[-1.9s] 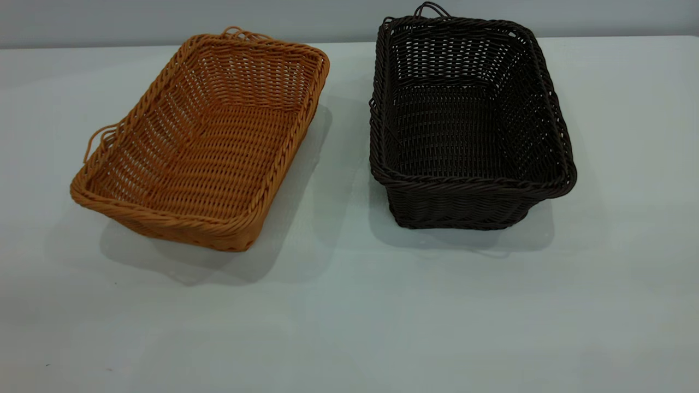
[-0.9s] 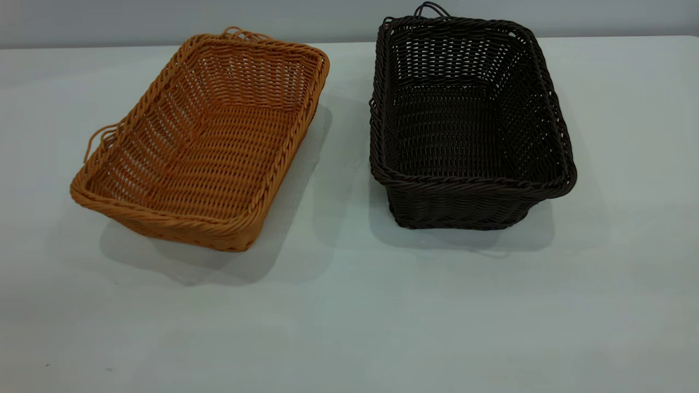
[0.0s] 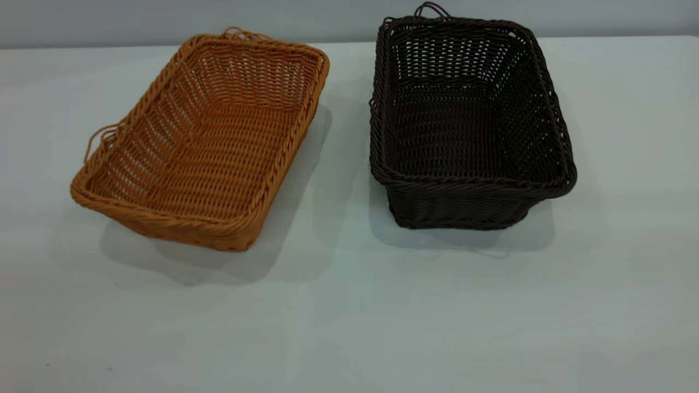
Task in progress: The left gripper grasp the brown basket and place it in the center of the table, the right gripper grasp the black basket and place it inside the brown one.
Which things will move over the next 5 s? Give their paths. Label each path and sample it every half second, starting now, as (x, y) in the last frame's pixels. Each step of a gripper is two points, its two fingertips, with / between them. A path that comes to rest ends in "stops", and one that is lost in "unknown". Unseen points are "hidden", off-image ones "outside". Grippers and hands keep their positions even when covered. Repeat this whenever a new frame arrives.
brown wicker basket: (205, 144) (205, 144) (205, 144) (205, 144) (205, 144) (205, 144) (205, 144) (224, 156) (246, 169) (274, 188) (304, 196)
black wicker basket: (467, 122) (467, 122) (467, 122) (467, 122) (469, 121) (471, 120) (471, 120) (483, 83) (497, 38) (517, 13) (533, 13)
robot's left gripper: outside outside outside outside outside outside/(44, 4) (124, 105)/(163, 103) (148, 141)/(163, 141) (163, 139)/(167, 140) (291, 148)/(290, 152) (315, 135)/(314, 140)
robot's right gripper: outside outside (490, 163)/(543, 174) (384, 173)/(413, 227) (427, 168)/(444, 212) (455, 183)/(468, 224) (455, 183)/(469, 223) (461, 211)/(465, 223) (505, 125)/(508, 133) (612, 47)/(617, 54) (620, 45)/(625, 52)

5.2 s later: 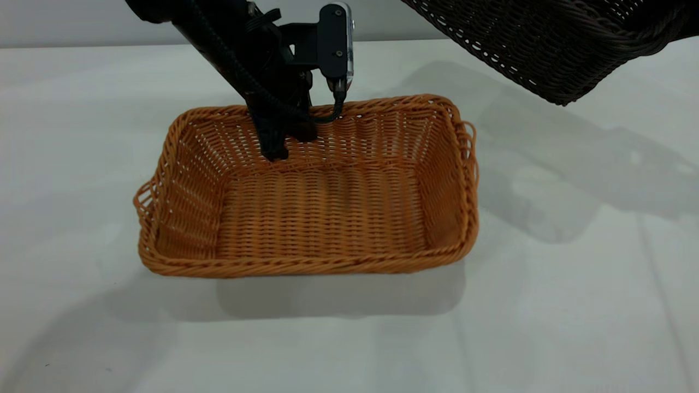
brown wicker basket: (312, 189) (318, 189) (318, 189) (319, 188) (324, 186) stops
black wicker basket: (533, 12) (537, 3) (504, 13) (334, 90) (327, 142) (330, 151) stops
robot's left gripper: (314, 132)/(313, 137) (314, 111)/(316, 141) outside outside outside outside outside outside outside outside outside
robot's right gripper: (619, 44)/(624, 51) (604, 18)/(609, 26) (595, 18)/(600, 26) (462, 114)/(470, 117) (456, 154)/(466, 156) (468, 105)/(515, 107) outside outside outside outside outside

